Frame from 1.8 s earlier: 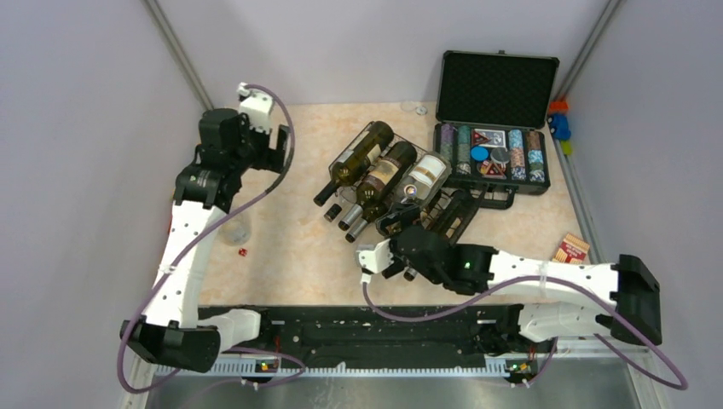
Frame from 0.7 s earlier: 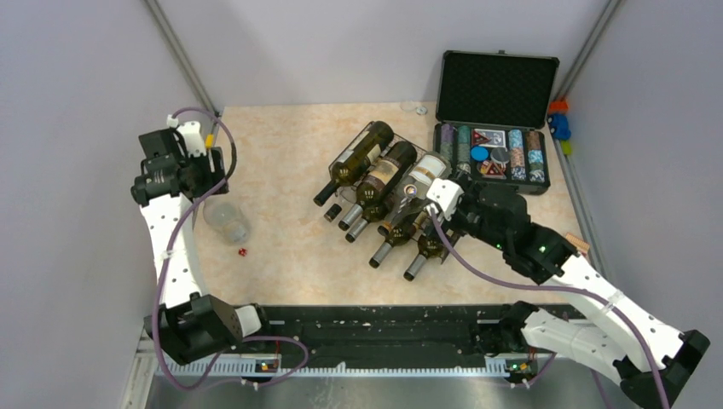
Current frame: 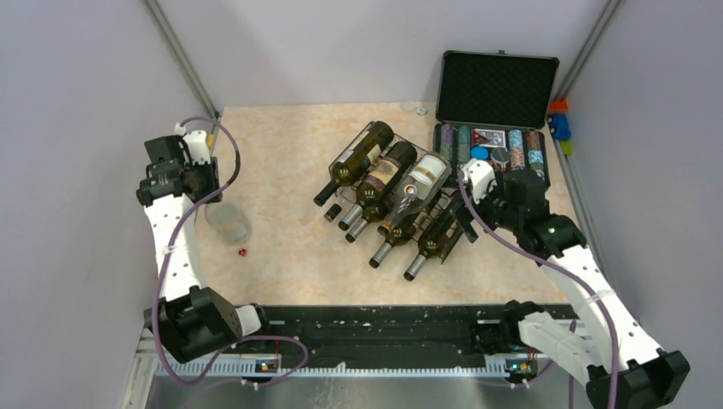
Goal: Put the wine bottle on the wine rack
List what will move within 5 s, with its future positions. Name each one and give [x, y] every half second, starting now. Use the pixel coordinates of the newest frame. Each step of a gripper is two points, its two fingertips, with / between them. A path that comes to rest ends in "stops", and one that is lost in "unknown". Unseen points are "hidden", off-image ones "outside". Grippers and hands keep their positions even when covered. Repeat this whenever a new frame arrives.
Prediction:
clear glass wine bottle: [225, 219] [226, 219] [247, 227] [276, 240] [294, 247] [303, 254] [322, 255] [336, 257] [344, 261] [347, 258] [356, 236]
wire wine rack with bottles: [401, 191] [401, 191] [401, 191] [398, 190] [384, 185] [375, 181] stops
robot's left gripper: [209, 195]/[221, 194] [213, 195]/[224, 195] [227, 202]/[238, 203] [264, 213]/[273, 217] [279, 221]/[288, 227] [295, 230]/[302, 238] [316, 230]/[322, 238] [330, 226]/[335, 233] [333, 230]/[339, 237] [334, 224]/[339, 231] [339, 204]/[345, 210]
robot's right gripper: [459, 221]/[484, 196] [475, 223]/[500, 200] [469, 240]/[487, 220] [457, 238]/[472, 218] [437, 229]/[452, 210] [428, 220]/[443, 197] [408, 225]/[415, 193] [360, 249]/[360, 216] [349, 255]/[348, 226] [352, 257]/[349, 229] [361, 238]/[361, 208]

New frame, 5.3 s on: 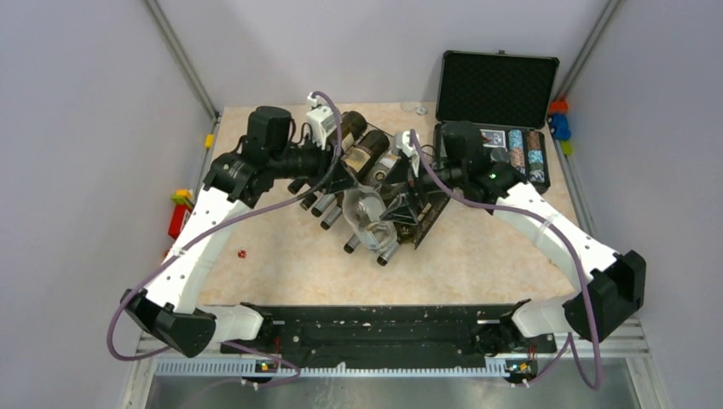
clear glass wine bottle: [366, 212] [399, 182] [406, 170] [412, 159] [408, 161] [407, 164] [408, 169] [411, 177] [413, 184] [416, 187] [417, 190]
robot's left gripper: [351, 177]/[358, 183] [384, 144]/[392, 148] [404, 128]/[412, 130] [404, 129]/[412, 130] [392, 143]/[399, 146] [390, 151]/[397, 156] [393, 165]/[399, 173] [395, 183]/[400, 194] [391, 195]/[397, 207] [391, 206]/[397, 219] [394, 220]/[401, 233]
robot's right gripper: [380, 216]/[382, 183] [410, 192]/[422, 159] [417, 188]/[440, 162] [418, 185]/[442, 160] [417, 185]/[438, 159] [422, 182]/[443, 156] [426, 183]/[446, 156] [431, 189]/[448, 161] [436, 187]/[455, 159] [440, 186]/[459, 157] [444, 190]/[459, 159]

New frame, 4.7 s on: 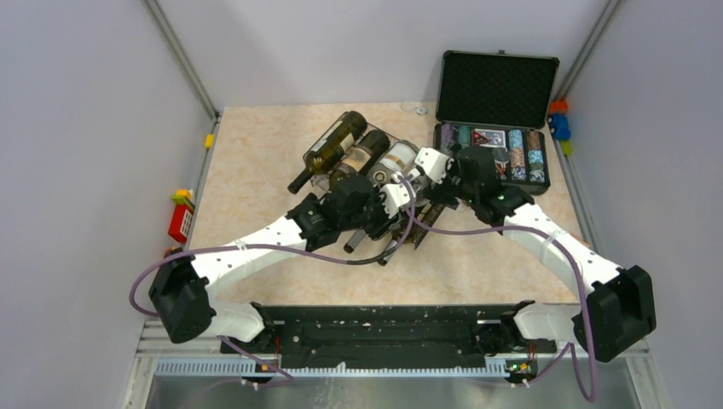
robot's left gripper: [393, 214]/[400, 227] [394, 224]/[400, 237] [394, 227]/[401, 240] [391, 232]/[398, 244] [389, 236]/[398, 260] [387, 226]/[397, 260] [375, 195]/[391, 230] [323, 150]/[354, 167] [250, 143]/[288, 141] [231, 159]/[271, 159] [243, 176]/[281, 182]
robot's right gripper: [443, 188]/[460, 157] [444, 197]/[458, 166] [452, 204]/[466, 173] [463, 186]/[482, 157] [460, 183]/[482, 156] [456, 178]/[481, 153] [457, 162]/[487, 142] [459, 154]/[492, 140] [467, 156]/[503, 148] [485, 172]/[523, 167] [485, 182]/[523, 174]

